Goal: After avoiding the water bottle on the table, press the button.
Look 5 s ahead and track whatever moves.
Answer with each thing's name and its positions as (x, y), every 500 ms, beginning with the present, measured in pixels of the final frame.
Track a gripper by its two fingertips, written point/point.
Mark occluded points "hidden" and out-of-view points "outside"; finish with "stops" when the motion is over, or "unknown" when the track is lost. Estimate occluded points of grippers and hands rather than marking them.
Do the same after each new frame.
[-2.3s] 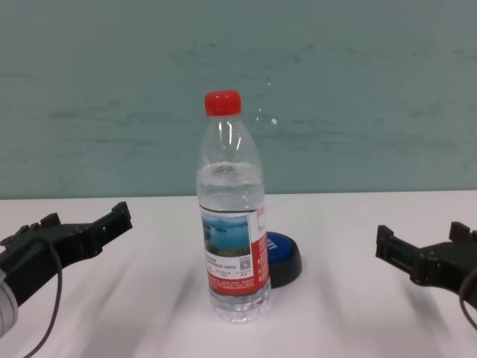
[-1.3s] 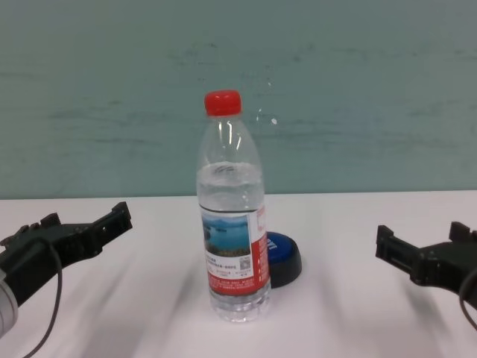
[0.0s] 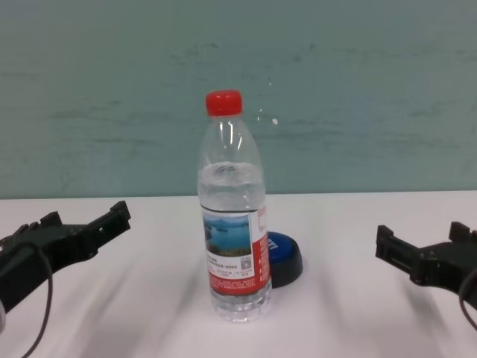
robot's left gripper: (35, 204)/(103, 211) (21, 210)/(90, 219) (2, 210)/(73, 221) outside/(63, 213) outside/(59, 213) outside/(64, 215) (1, 203)/(74, 218) (17, 207)/(90, 224) (34, 207)/(108, 225) (55, 205)/(130, 224) (72, 206)/(147, 227)

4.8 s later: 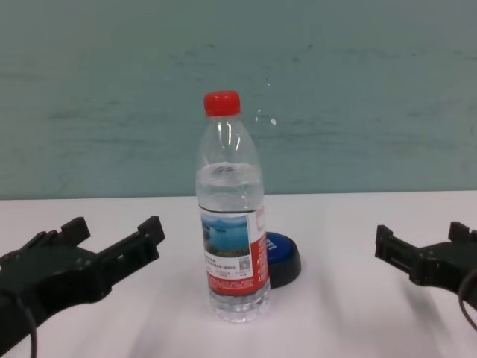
robot's left gripper: (67, 205)/(141, 225) (80, 209)/(154, 232) (90, 214)/(164, 238) (96, 216)/(169, 240) (101, 218)/(173, 242) (103, 221)/(174, 245) (105, 222)/(176, 245) (112, 220)/(182, 244) (117, 220)/(187, 245) (118, 222)/(188, 246) (109, 220)/(179, 244)

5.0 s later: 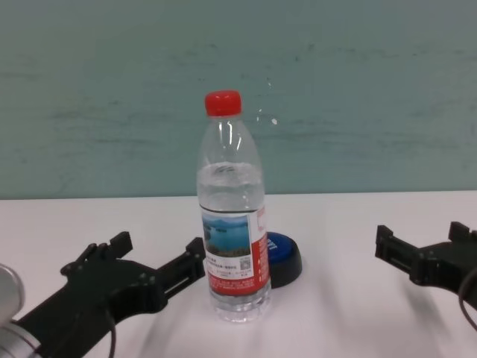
robot's left gripper: (109, 220)/(179, 244) (85, 218)/(156, 240) (64, 214)/(134, 235) (60, 202)/(128, 222) (64, 192)/(130, 211) (71, 188)/(135, 206) (77, 176)/(139, 193) (83, 165)/(144, 183) (94, 155)/(153, 173) (107, 150)/(165, 169) (116, 151)/(174, 170)

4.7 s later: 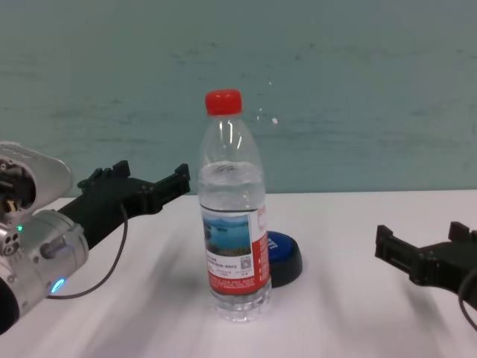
robot's left gripper: (111, 150)/(169, 169) (118, 152)/(175, 171) (121, 154)/(178, 174) (123, 157)/(180, 176) (121, 159)/(178, 178) (117, 159)/(174, 178) (105, 158)/(162, 177) (85, 159)/(143, 178) (70, 163)/(129, 183) (60, 171)/(119, 193) (51, 182)/(111, 205)

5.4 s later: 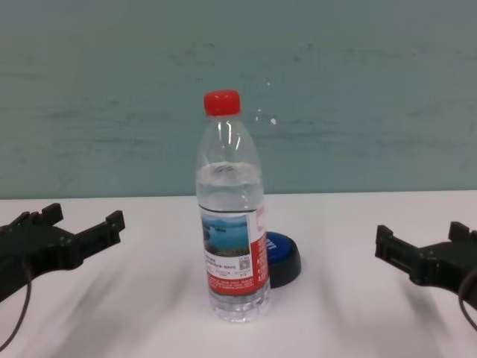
robot's left gripper: (42, 190)/(102, 214) (32, 199)/(93, 224) (29, 210)/(91, 237) (32, 220)/(95, 250) (40, 224)/(103, 256) (45, 224)/(109, 257) stops
robot's right gripper: (374, 223)/(440, 223) (374, 223)/(440, 223) (374, 223)/(440, 223) (374, 223)/(440, 223) (374, 223)/(440, 223) (373, 223)/(439, 223) (370, 220)/(434, 219) (366, 207)/(427, 206) (355, 191)/(412, 189) (339, 181)/(393, 178) (322, 183)/(374, 179)

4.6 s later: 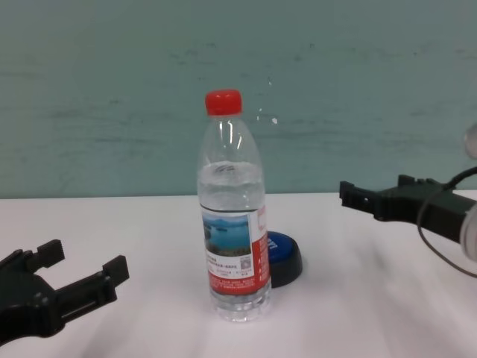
robot's right gripper: (335, 181)/(389, 178) (319, 184)/(370, 180) (304, 191)/(353, 186) (292, 202)/(340, 197) (287, 214)/(334, 208) (285, 223)/(332, 219) (285, 229)/(332, 224) (283, 226)/(330, 221) (281, 220)/(328, 214) (277, 214)/(323, 207) (270, 215)/(315, 207)

